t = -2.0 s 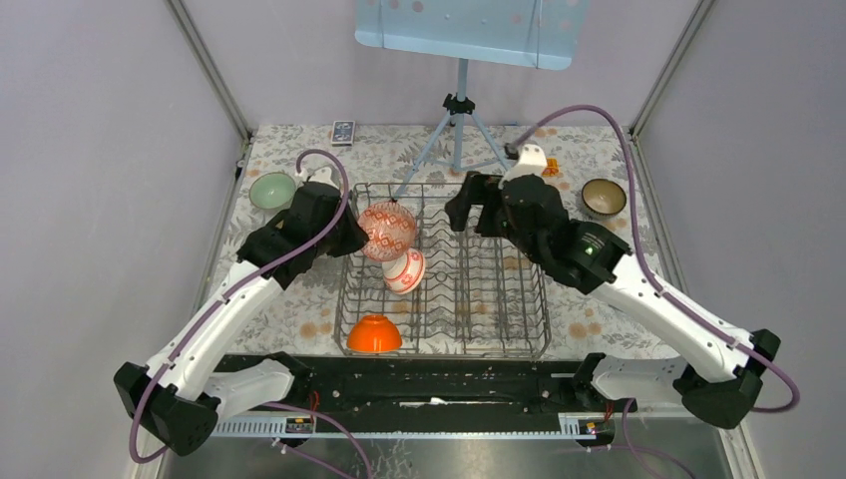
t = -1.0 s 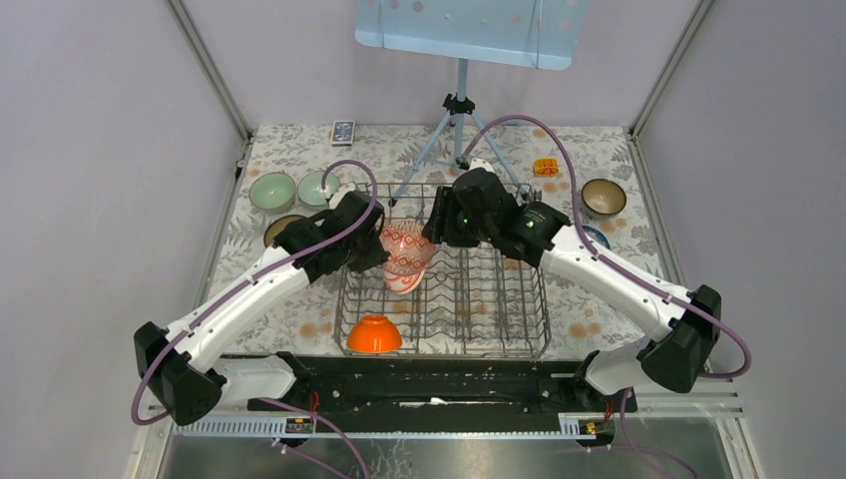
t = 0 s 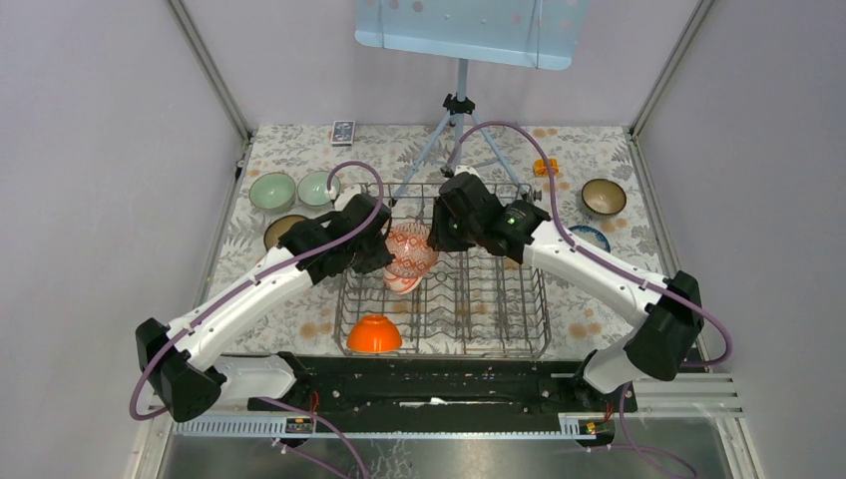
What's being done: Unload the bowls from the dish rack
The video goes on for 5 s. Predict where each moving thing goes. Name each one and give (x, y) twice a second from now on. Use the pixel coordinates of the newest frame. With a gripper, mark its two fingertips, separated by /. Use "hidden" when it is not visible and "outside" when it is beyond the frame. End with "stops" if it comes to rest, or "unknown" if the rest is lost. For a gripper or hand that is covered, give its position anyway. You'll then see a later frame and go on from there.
red geometric-patterned bowl: (410, 250) (411, 251) (418, 254) (511, 214) (585, 218) (588, 223) (584, 235) (584, 237) (584, 240) stops
robot's left gripper: (388, 259)/(389, 259) (388, 259)/(389, 259) (384, 255)/(414, 244) (368, 246)/(405, 236) (366, 255)/(403, 246) (367, 269)/(403, 261) (369, 271)/(404, 263) (370, 273)/(406, 265) stops
robot's right gripper: (429, 242)/(436, 242) (434, 245)/(434, 245) (442, 247)/(442, 247) (539, 212)/(539, 212) (608, 236)/(608, 236) (607, 240)/(607, 240) (601, 253)/(601, 253) (601, 254)/(601, 254) (601, 258)/(601, 258) stops

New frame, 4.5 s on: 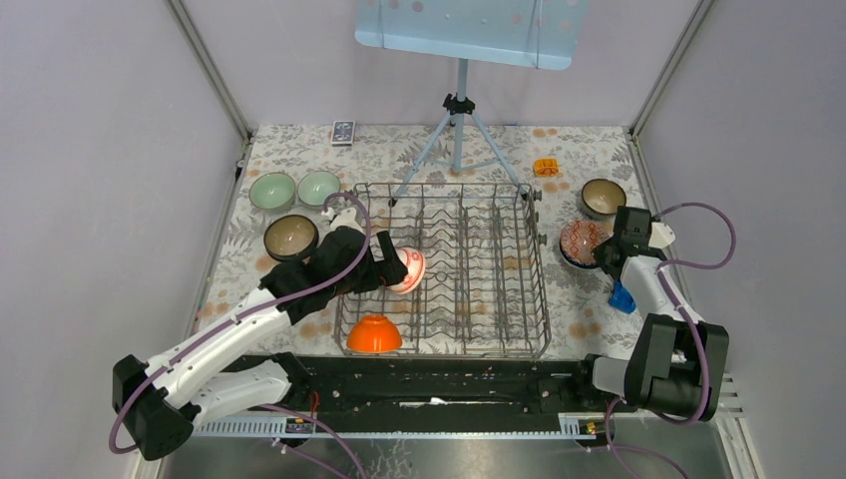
robot's left gripper: (370, 277)/(406, 269) (371, 278)/(406, 270) (373, 277)/(408, 269) (374, 280)/(409, 272) (374, 281)/(409, 273) (374, 281)/(409, 273) (373, 281)/(409, 273) (365, 276)/(401, 270) (350, 268)/(389, 267) (351, 263)/(385, 257) (357, 262)/(379, 252)
robot's right gripper: (602, 260)/(602, 260) (599, 254)/(605, 262) (600, 251)/(612, 266) (608, 257)/(612, 262) (609, 260)/(610, 261) (609, 261)/(609, 262) (602, 257)/(611, 268) (583, 203)/(601, 217) (461, 247)/(484, 248) (424, 266)/(445, 272) (417, 259)/(438, 269)

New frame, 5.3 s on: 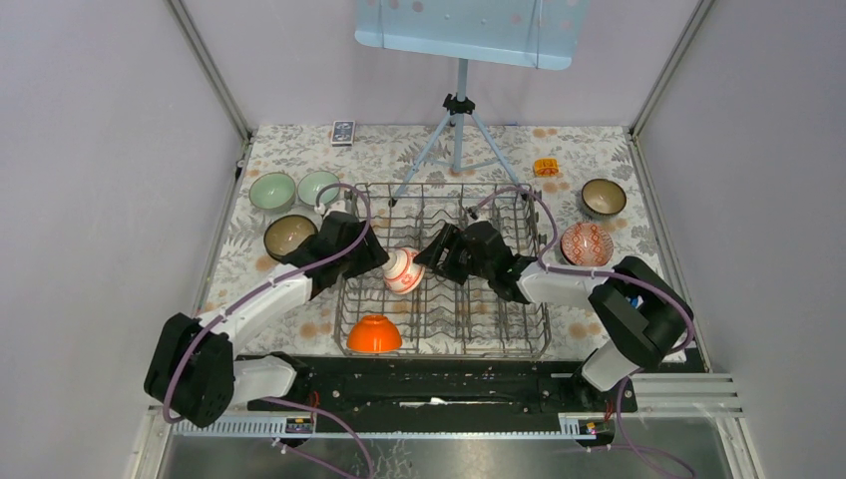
white bowl with orange floral pattern: (404, 270) (404, 270) (402, 270) (401, 270) (400, 270) (399, 270) (397, 269) (395, 267) (393, 266) (408, 249) (425, 231)
robot's left gripper: (367, 264)/(387, 256) (369, 265)/(387, 257) (368, 265)/(386, 256) (365, 264)/(383, 255) (364, 266)/(382, 257) (363, 269)/(381, 260) (363, 269)/(381, 260) (360, 268)/(379, 259) (349, 264)/(373, 252) (326, 240)/(358, 222) (314, 230)/(349, 210)
robot's right gripper: (415, 259)/(433, 268) (409, 260)/(423, 268) (409, 260)/(420, 267) (405, 259)/(418, 267) (407, 257)/(419, 264) (400, 261)/(410, 268) (397, 260)/(402, 264) (393, 261)/(395, 263) (388, 256)/(389, 257) (379, 235)/(380, 236) (413, 235)/(415, 234)

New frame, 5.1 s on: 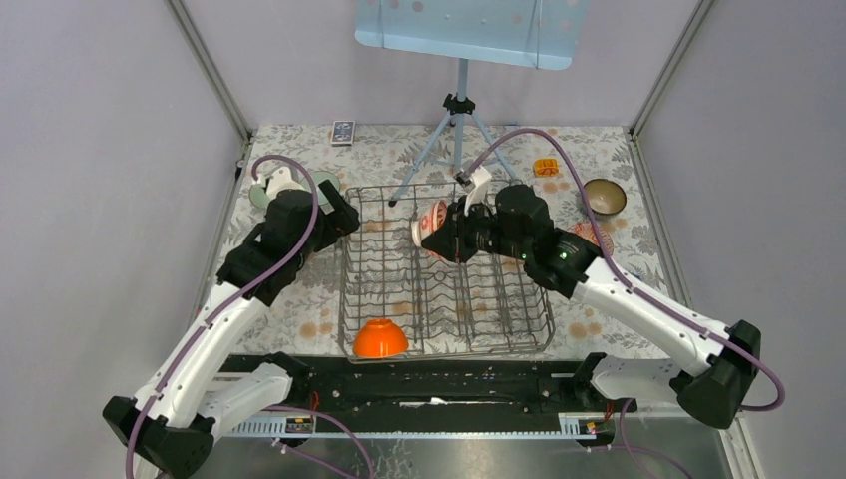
white bowl with orange floral pattern: (430, 226) (454, 248) (457, 289) (465, 293) (467, 293) (467, 291) (465, 288) (428, 260) (403, 245) (397, 245) (404, 245)
robot's left gripper: (320, 230)/(355, 211) (347, 230)/(380, 218) (397, 241)/(432, 257) (411, 254)/(440, 277) (421, 258)/(451, 286) (433, 269)/(446, 282) (446, 274)/(447, 275) (404, 245)/(404, 246) (379, 239)/(379, 239) (377, 252)/(378, 252) (377, 254)/(378, 254)
robot's right gripper: (423, 242)/(425, 240) (451, 268)/(453, 265) (451, 319)/(451, 316) (464, 321)/(464, 318) (462, 319)/(462, 316) (462, 317)/(462, 314) (459, 320)/(460, 313) (430, 326)/(451, 283) (418, 229)/(455, 219) (414, 239)/(432, 237) (422, 240)/(422, 240)

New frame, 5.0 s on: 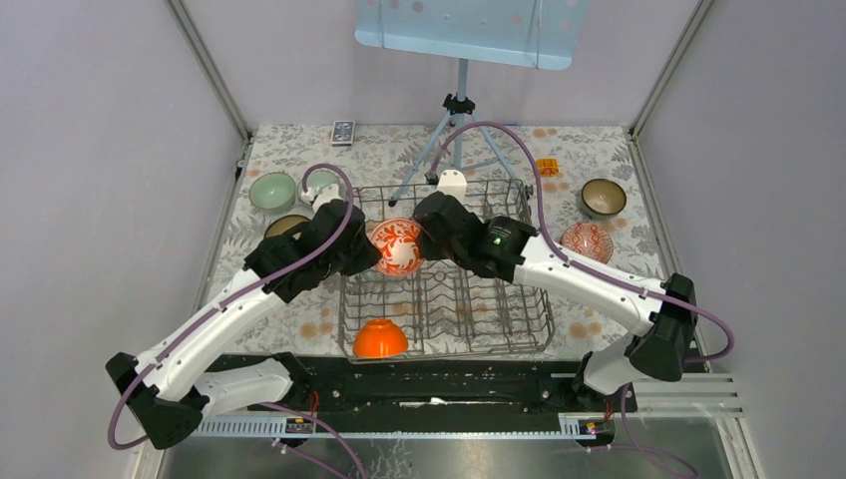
white bowl with orange floral pattern: (398, 246) (504, 230) (574, 241) (583, 282) (584, 295) (584, 300) stops
robot's left gripper: (377, 254)/(378, 254) (359, 257)/(397, 243) (357, 268)/(393, 256) (358, 273)/(393, 260) (360, 279)/(394, 264) (361, 282)/(395, 266) (362, 283)/(396, 267) (362, 284)/(396, 269) (360, 280)/(396, 268) (346, 273)/(384, 263) (337, 292)/(372, 281)
robot's right gripper: (422, 240)/(422, 240) (498, 224)/(498, 224) (612, 261)/(612, 261) (601, 308)/(601, 309) (599, 320)/(599, 320) (598, 326)/(598, 327) (596, 319)/(599, 324) (593, 308)/(602, 331) (602, 266)/(618, 293) (525, 230)/(546, 242) (421, 286)/(442, 276)

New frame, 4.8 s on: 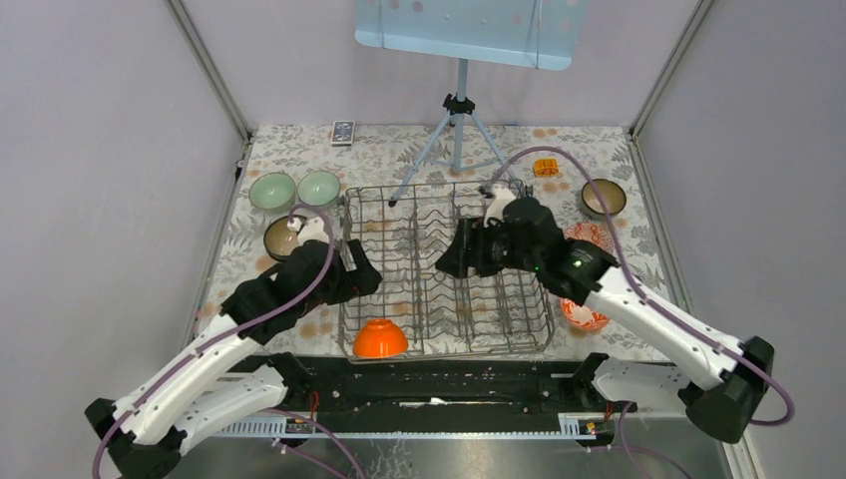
robot's left gripper: (342, 285)/(379, 275) (328, 308)/(364, 293) (355, 293)/(382, 288) (364, 286)/(386, 282) (364, 295)/(386, 291) (366, 297)/(387, 294) (369, 299)/(389, 295) (371, 299)/(390, 296) (372, 299)/(390, 296) (372, 299)/(390, 296) (365, 286)/(393, 281)
robot's right gripper: (436, 265)/(459, 260) (398, 345)/(414, 312) (390, 359)/(401, 326) (383, 359)/(394, 327) (382, 363)/(390, 332) (384, 355)/(393, 328) (385, 349)/(393, 328) (384, 342)/(388, 328) (386, 328)/(388, 323) (387, 323)/(388, 320) (393, 319)/(394, 317)

